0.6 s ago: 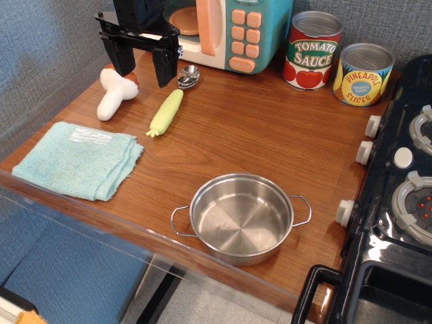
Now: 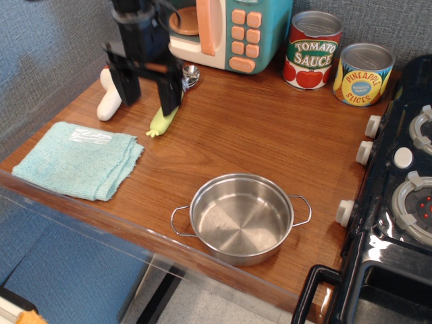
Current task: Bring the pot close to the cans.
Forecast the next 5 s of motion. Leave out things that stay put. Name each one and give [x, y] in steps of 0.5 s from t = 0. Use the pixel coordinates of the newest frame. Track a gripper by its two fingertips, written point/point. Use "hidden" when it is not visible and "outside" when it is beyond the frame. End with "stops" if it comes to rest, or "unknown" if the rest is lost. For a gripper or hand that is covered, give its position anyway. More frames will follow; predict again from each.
steel pot with two handles: [242, 219] [238, 209] [235, 200] [232, 193] [229, 194] [229, 195] [229, 195] [230, 199] [244, 172] [269, 113] [268, 109]
black gripper: [131, 103]/[169, 113] [155, 130]/[192, 148] [180, 158]/[215, 182] [202, 173]/[237, 204] [215, 142]/[253, 172] [195, 142]/[232, 170] [175, 172]/[210, 200] [184, 180]/[201, 194] [201, 159]/[208, 163] [224, 106]/[231, 109] [226, 105]/[236, 109]

